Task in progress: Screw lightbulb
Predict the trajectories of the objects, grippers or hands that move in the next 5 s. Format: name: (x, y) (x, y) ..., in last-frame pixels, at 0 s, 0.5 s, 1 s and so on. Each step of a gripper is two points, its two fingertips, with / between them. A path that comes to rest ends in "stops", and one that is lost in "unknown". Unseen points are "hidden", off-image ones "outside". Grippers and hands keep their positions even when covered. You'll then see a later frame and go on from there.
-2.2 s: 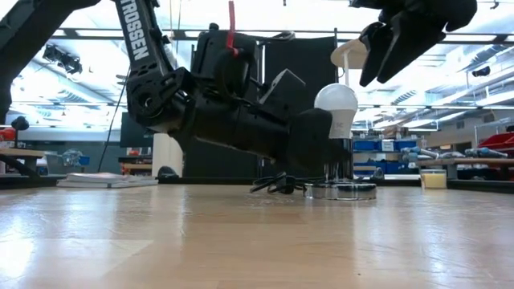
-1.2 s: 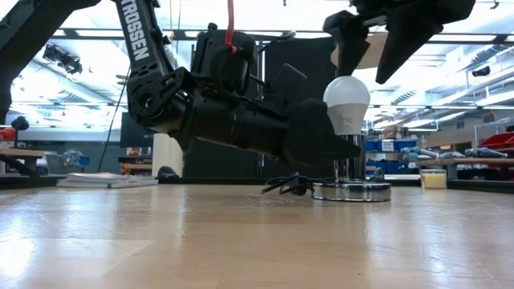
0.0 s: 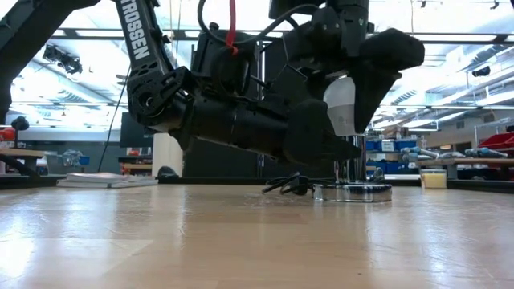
robot's left gripper: (346, 155)/(357, 155) (345, 156)/(357, 156) (344, 157)/(355, 157) (343, 157)/(355, 157) (343, 160)/(355, 160) (343, 159)/(355, 158) (337, 167)/(354, 167) (340, 160)/(355, 159) (342, 157)/(354, 156) stops
robot's right gripper: (359, 131)/(321, 133) (356, 131)/(330, 134) (342, 131)/(336, 135) (344, 115)/(331, 124) (326, 60)/(310, 79) (334, 47)/(317, 69) (347, 78)/(333, 91) (360, 80)/(343, 91) (366, 83)/(338, 91) (369, 82)/(325, 87) (362, 115)/(318, 116)

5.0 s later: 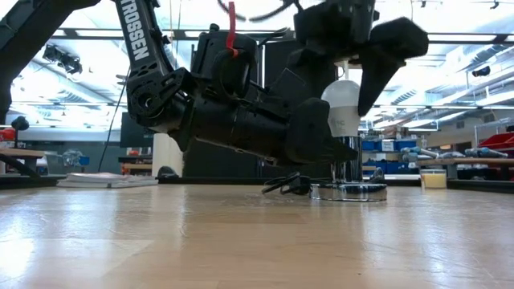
robot's right gripper: (362, 115)/(318, 116) (352, 121)/(323, 125) (343, 121)/(331, 125) (339, 120)/(333, 125) (356, 119)/(321, 120) (359, 120)/(322, 119) (348, 118)/(331, 121) (339, 117)/(328, 122) (358, 118)/(313, 118) (352, 118)/(323, 119) (330, 116)/(324, 122)

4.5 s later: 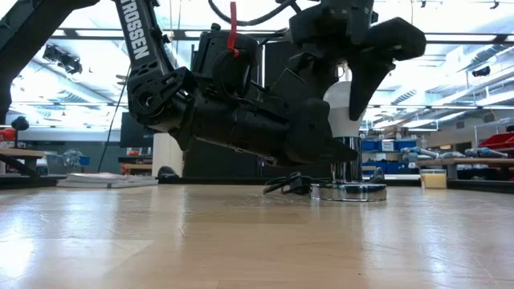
robot's left gripper: (342, 160)/(354, 159) (342, 160)/(354, 159) (342, 161)/(354, 159) (342, 161)/(354, 159) (341, 161)/(353, 160) (341, 161)/(353, 160) (338, 164)/(358, 162) (322, 147)/(341, 149) (316, 131)/(334, 128) (291, 98)/(307, 90) (281, 96)/(294, 87)
robot's right gripper: (352, 118)/(323, 119) (330, 116)/(324, 122) (334, 115)/(308, 116) (346, 120)/(326, 123) (337, 120)/(326, 124) (325, 111)/(318, 118) (318, 57)/(309, 73) (340, 63)/(330, 79) (365, 68)/(350, 81) (376, 75)/(357, 87) (368, 85)/(353, 99)

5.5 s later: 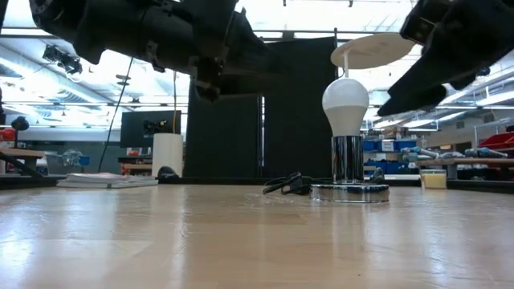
white lightbulb: (345, 105) (345, 105) (345, 105) (345, 105) (330, 104) (316, 104) (314, 104) (314, 104) (316, 103) (323, 103) (325, 103)
chrome lamp base with cord: (349, 174) (349, 174) (349, 174) (349, 174) (333, 174) (319, 174) (316, 174) (316, 174) (318, 174) (325, 173) (328, 173)
robot's left gripper: (282, 89)/(295, 74) (312, 49)/(329, 33) (307, 13)/outside (317, 61)/(330, 51) (310, 77)/(323, 71) (290, 90)/(300, 91) (284, 137)/(296, 135) (293, 163)/(309, 166) (304, 164)/(326, 165) (315, 164)/(333, 164) (316, 163)/(334, 162)
robot's right gripper: (388, 94)/(377, 113) (413, 107)/(404, 124) (406, 112)/(401, 124) (393, 157)/(391, 158) (348, 157)/(351, 155) (332, 145)/(334, 149) (342, 165)/(342, 167) (356, 123)/(362, 127) (335, 85)/(345, 102) (341, 91)/(352, 109) (328, 65)/(344, 87)

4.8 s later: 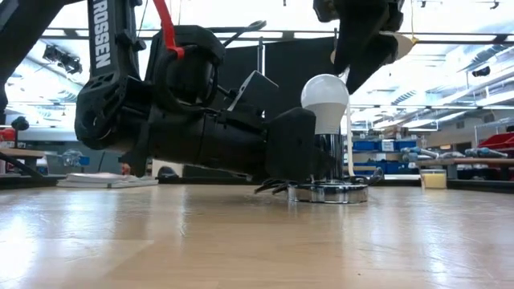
white lightbulb: (325, 103) (325, 102) (324, 102) (324, 102) (323, 101) (324, 101) (330, 103) (334, 104) stops
chrome lamp base with cord: (328, 173) (328, 173) (328, 172) (328, 171) (329, 170) (329, 171) (334, 173) (337, 174) (337, 174) (340, 173) (343, 173)
robot's left gripper: (316, 164)/(333, 164) (317, 162)/(334, 161) (317, 163)/(334, 160) (317, 162)/(334, 160) (317, 162)/(334, 159) (317, 162)/(334, 159) (317, 162)/(334, 159) (317, 165)/(334, 163) (326, 167)/(344, 168) (332, 164)/(347, 167) (340, 159)/(351, 160)
robot's right gripper: (337, 74)/(348, 93) (326, 65)/(343, 87) (320, 62)/(341, 76) (327, 72)/(349, 79) (311, 104)/(335, 114) (300, 109)/(322, 117) (321, 121)/(344, 125) (337, 124)/(357, 128) (339, 131)/(354, 136) (344, 138)/(355, 144) (346, 129)/(355, 140)

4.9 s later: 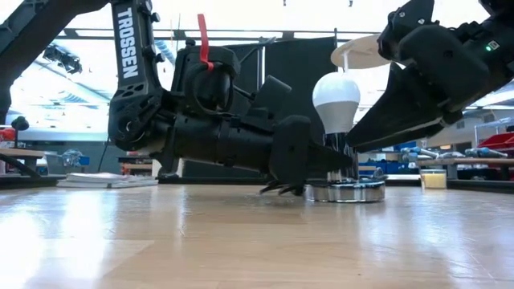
robot's right gripper: (344, 142)/(355, 148) (348, 115)/(363, 128) (347, 88)/(371, 104) (338, 92)/(365, 111) (319, 111)/(345, 114) (323, 112)/(345, 119) (327, 119)/(347, 127) (329, 122)/(340, 129) (349, 121)/(328, 128) (357, 125)/(319, 127) (343, 119)/(332, 129)

